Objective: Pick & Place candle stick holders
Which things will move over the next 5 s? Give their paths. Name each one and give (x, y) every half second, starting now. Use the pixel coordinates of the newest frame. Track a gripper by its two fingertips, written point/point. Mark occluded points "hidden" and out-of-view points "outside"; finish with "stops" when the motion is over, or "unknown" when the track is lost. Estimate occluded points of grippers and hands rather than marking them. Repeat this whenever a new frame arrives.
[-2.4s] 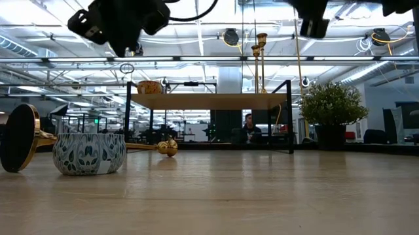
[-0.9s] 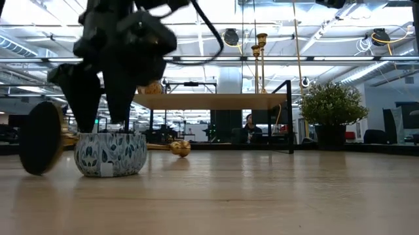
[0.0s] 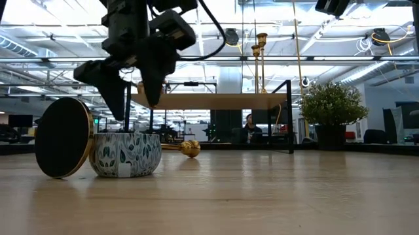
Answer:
tall gold candlestick holder: (117, 141) (117, 141) (120, 142) (134, 89) hidden hidden hidden hidden hidden hidden hidden
robot's left gripper: (121, 123)/(153, 108) (114, 148)/(146, 138) (127, 155)/(134, 153) (128, 126)/(130, 125) outside outside outside outside outside outside outside

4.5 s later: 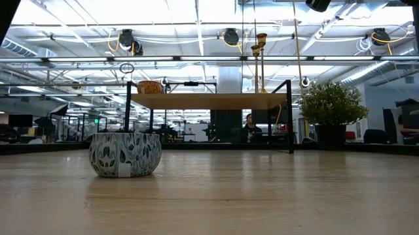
tall gold candlestick holder: hidden hidden hidden hidden (253, 8) (264, 24) (272, 39) (270, 45) (270, 45) (269, 46) (267, 48)
robot's right gripper: outside outside outside outside outside (247, 34)/(247, 34) (269, 38)/(270, 39) (266, 46)/(266, 46) (267, 47)/(268, 47) (268, 47)/(268, 47) (265, 53)/(265, 53)

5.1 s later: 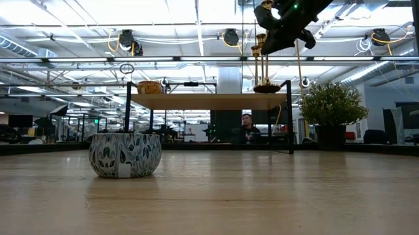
robot's right gripper: (264, 53)/(265, 53) (265, 55)/(266, 55) (266, 56)/(267, 56) (267, 57)/(267, 57) (266, 59)/(266, 60) (266, 60)/(267, 60) (266, 60)/(267, 60) (265, 61)/(268, 61) (265, 60)/(268, 61) (263, 59)/(265, 60) (261, 59)/(264, 60)

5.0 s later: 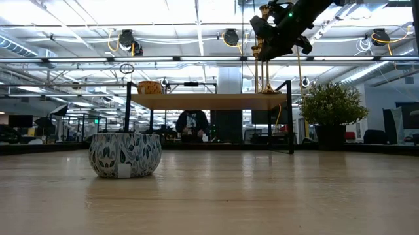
robot's right gripper: (261, 59)/(264, 60) (261, 60)/(264, 60) (255, 56)/(266, 60) (263, 47)/(275, 53) (277, 41)/(288, 49) (311, 10)/(309, 30) (292, 96)/(292, 96) (275, 94)/(275, 94) (274, 92)/(274, 92) stops

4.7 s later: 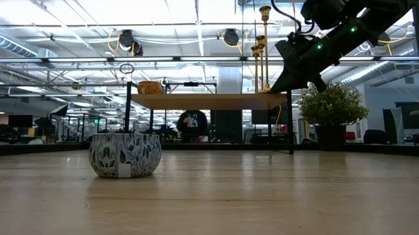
leaf-patterned candle tin: (125, 155) (125, 155) (125, 155) (125, 155) (125, 155) (125, 155) (125, 155) (125, 155) (137, 156) (143, 156) (146, 151)
robot's left gripper: outside outside outside outside (136, 37)/outside (109, 110)/(156, 92) (119, 113)/(172, 96) (103, 130)/(160, 116) (91, 148)/(150, 137) (106, 183)/(171, 174) (121, 179)/(178, 169)
robot's right gripper: (274, 92)/(274, 92) (268, 83)/(268, 83) outside outside outside outside outside stops

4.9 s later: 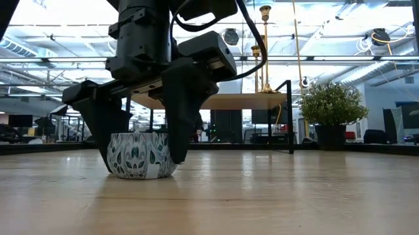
leaf-patterned candle tin: (143, 156) (159, 129) (178, 89) (188, 58) (169, 72) (160, 84) (161, 91) (161, 92) hidden hidden hidden
robot's left gripper: (122, 179)/(184, 168) (112, 176)/(165, 168) (168, 97)/(208, 82) (184, 66)/(206, 56) (164, 79)/(181, 73) (156, 88)/(171, 84) (157, 98)/(170, 95) (157, 98)/(169, 95) (162, 102)/(174, 98) stops

